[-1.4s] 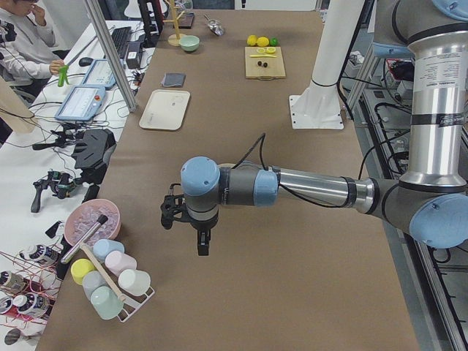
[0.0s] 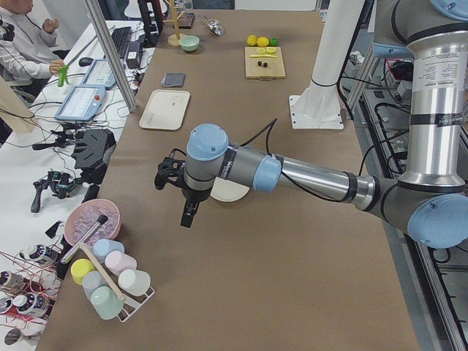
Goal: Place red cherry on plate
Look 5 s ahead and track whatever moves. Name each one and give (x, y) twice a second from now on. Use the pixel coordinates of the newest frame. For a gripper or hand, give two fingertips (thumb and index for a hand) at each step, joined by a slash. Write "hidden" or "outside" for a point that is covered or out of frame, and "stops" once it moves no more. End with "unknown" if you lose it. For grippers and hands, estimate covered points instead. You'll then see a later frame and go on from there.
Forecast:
round cream plate: (228, 182) (228, 182) (228, 182) (228, 182) (228, 182) (227, 170) (226, 157) (227, 139) (229, 112) (232, 104) hidden
left gripper: (185, 227)/(187, 222) (190, 223)/(193, 220) (195, 219)/(198, 218) (201, 215)/(204, 217) (213, 215)/(216, 217) (215, 202)/(218, 203) (217, 189)/(220, 188) (221, 169)/(223, 167) (227, 136)/(229, 134) (231, 123)/(233, 121) (225, 126)/(227, 124)
hand on the right: (48, 21)/(54, 20) (53, 27)/(58, 27) (58, 32)/(62, 34) (63, 38)/(66, 41) (66, 49)/(69, 52) (66, 49)/(69, 52) (66, 50)/(69, 52) (66, 50)/(69, 53) (66, 50)/(69, 53) (66, 50)/(69, 53) outside

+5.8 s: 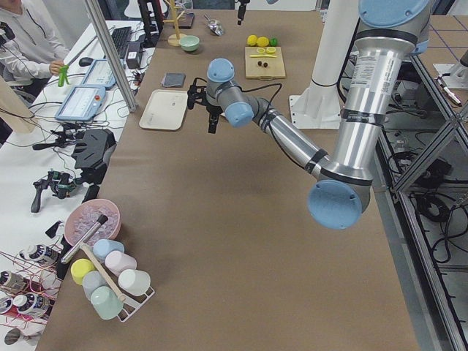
pair of dark red cherries: (263, 64) (263, 64) (263, 64) (263, 64) (263, 64) (263, 64) (262, 64) (258, 66) (252, 71) (243, 89) (234, 106)
left gripper: (211, 133)/(213, 132) (196, 174)/(200, 172) (181, 215)/(187, 213) (174, 240)/(181, 237) (179, 241)/(185, 238) (184, 242)/(190, 239) (186, 243)/(192, 239) (186, 244)/(192, 240) (186, 246)/(191, 242) (182, 252)/(188, 248) (179, 257)/(184, 253)
right gripper: (239, 25)/(240, 23) (245, 39)/(245, 37) (250, 53)/(251, 50) (255, 62)/(256, 59) (258, 63)/(258, 60) (261, 64)/(261, 62) (261, 65)/(261, 62) (257, 66)/(257, 63) (251, 70)/(252, 68) (241, 86)/(242, 83) (232, 102)/(232, 99)

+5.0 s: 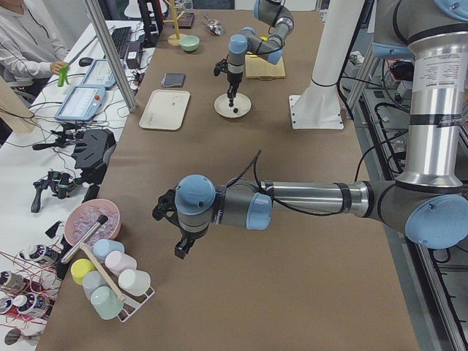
left gripper: (178, 257)/(184, 253) (184, 250)/(190, 247) (190, 243)/(196, 241) (193, 236)/(199, 234) (192, 228)/(199, 227) (191, 223)/(198, 223) stops
right gripper: (231, 103)/(231, 100) (228, 87)/(229, 85) (225, 72)/(226, 69) (224, 62)/(224, 60) outside outside outside outside outside outside outside

